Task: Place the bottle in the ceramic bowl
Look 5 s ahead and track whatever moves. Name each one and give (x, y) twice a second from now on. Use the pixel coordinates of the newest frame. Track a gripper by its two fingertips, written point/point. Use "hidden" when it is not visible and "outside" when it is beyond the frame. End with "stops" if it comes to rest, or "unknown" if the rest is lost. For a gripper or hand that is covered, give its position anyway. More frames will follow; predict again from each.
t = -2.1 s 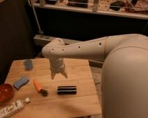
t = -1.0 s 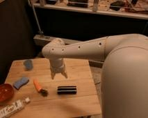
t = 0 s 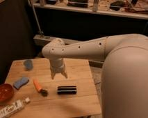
robot's right gripper: (52, 77)/(67, 76) (46, 77)/(60, 73) (33, 77)/(46, 68) (29, 82)/(38, 70) (34, 89)/(40, 76) (34, 89)/(39, 76) (30, 92)/(35, 78) (20, 98)/(21, 82) (20, 101)/(16, 88) (15, 106)/(9, 94) (9, 116)/(2, 103)

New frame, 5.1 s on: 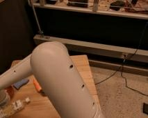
clear plastic bottle with white label: (12, 109) (12, 109) (12, 109) (12, 109) (12, 109) (13, 108) (14, 106) (12, 102) (8, 96) (3, 93) hidden
robot's right gripper: (9, 117)/(2, 104) outside outside outside outside (1, 115)/(1, 113) (3, 112)/(3, 111) outside outside outside outside

